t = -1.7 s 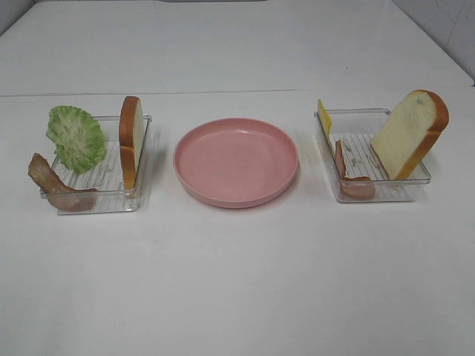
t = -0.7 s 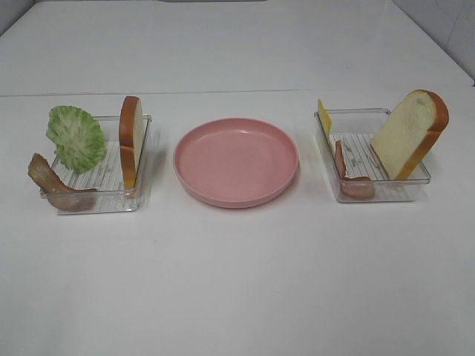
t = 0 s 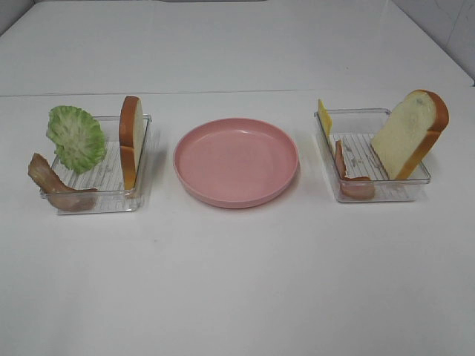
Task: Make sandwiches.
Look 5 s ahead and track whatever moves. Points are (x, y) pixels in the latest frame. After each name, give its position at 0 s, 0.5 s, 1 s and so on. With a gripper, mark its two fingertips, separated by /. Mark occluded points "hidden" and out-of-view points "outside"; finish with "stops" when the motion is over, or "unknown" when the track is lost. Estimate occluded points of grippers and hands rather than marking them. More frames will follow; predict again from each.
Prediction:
white bread slice: (131, 142) (131, 142) (131, 142) (131, 142) (131, 142) (131, 142) (131, 142) (130, 143) (128, 143) (171, 85) (225, 68)
left gripper: outside outside outside outside (42, 82)/(115, 82) (66, 104)/(134, 105) (91, 125)/(154, 128) (104, 125)/(143, 129) (114, 120)/(131, 125) (150, 60)/(167, 64) (195, 45)/(211, 47)

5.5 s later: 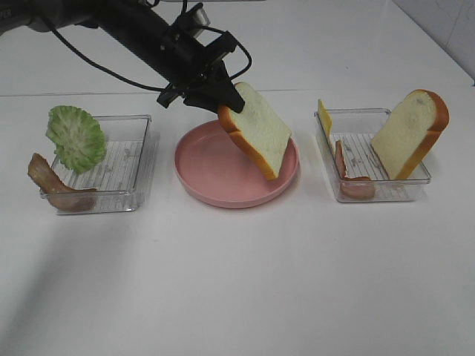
white bread slice: (255, 131) (253, 135) (244, 147) (236, 156) (236, 160) stops
left gripper: (226, 112)/(240, 112) (225, 119)/(241, 116) (210, 130)/(250, 115) (193, 149)/(245, 143) (186, 126)/(239, 131) (155, 84)/(209, 93) (89, 33)/(146, 36) (6, 55)/(65, 54) (14, 93)/(68, 91) (38, 126)/(83, 128) (51, 126)/(74, 128)

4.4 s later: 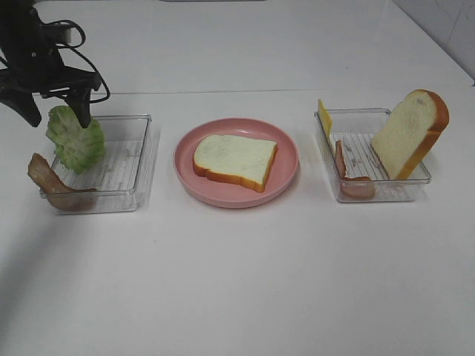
green lettuce leaf: (76, 139) (77, 138) (79, 138) (112, 67) (218, 56) (227, 94) (236, 132) (239, 146) (230, 152) stops
left gripper: (36, 126)/(85, 128) (48, 126)/(76, 128) (61, 126)/(68, 128) (99, 57)/(106, 59) (204, 47)/(210, 47) (212, 85)/(218, 85) (221, 122)/(227, 122) (223, 134)/(229, 134) (196, 132)/(243, 124) (157, 89)/(207, 90) (89, 30)/(147, 30)

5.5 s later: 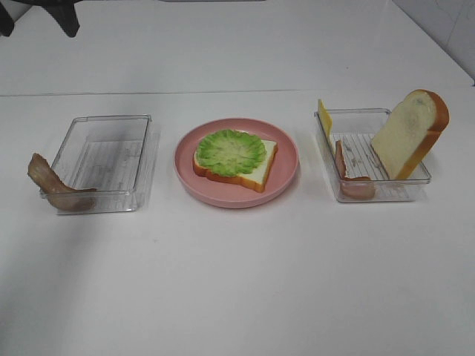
brown bacon strip: (59, 187) (59, 187) (59, 187) (59, 187) (59, 187) (59, 187) (60, 186) (56, 151) (114, 101) (187, 56) (257, 107)
left gripper: (7, 36)/(73, 36) (0, 105)/(46, 105) (0, 139)/(41, 138) (3, 162)/(44, 159) (8, 178)/(51, 174) (20, 182)/(46, 179) (29, 179)/(39, 177) (40, 140)/(48, 139) (101, 90)/(108, 88) (174, 45)/(181, 41) (248, 98)/(253, 93)

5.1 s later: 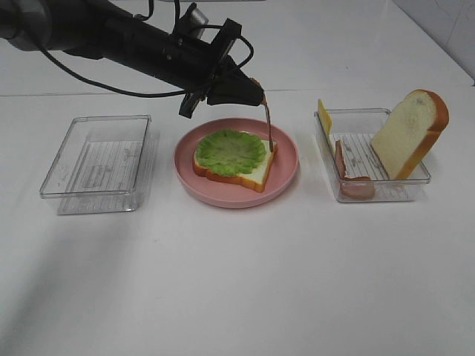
brown bacon strip: (266, 114) (252, 128) (237, 142) (236, 151) stops
left gripper: (258, 105)/(263, 100) (233, 123)/(238, 120) (208, 142)/(214, 139) (187, 133)/(214, 126) (117, 81)/(168, 81) (56, 44)/(115, 53) outside outside outside outside outside

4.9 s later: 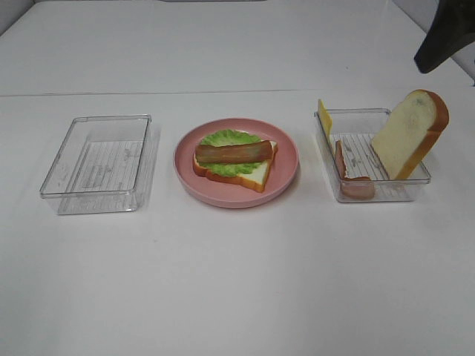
pinkish bacon strip: (351, 176) (351, 176) (351, 176) (351, 176) (351, 176) (351, 176) (352, 175) (346, 149) (308, 94) (246, 74) (215, 85)
right gripper: (422, 73)/(474, 71) (346, 114)/(402, 111) (322, 144)/(374, 142) (317, 155)/(366, 153) (320, 159)/(361, 157) (327, 166)/(356, 163) (336, 164)/(349, 162) (339, 137)/(346, 135) (311, 82)/(317, 81) (250, 58)/(255, 60) (220, 65)/(224, 70)

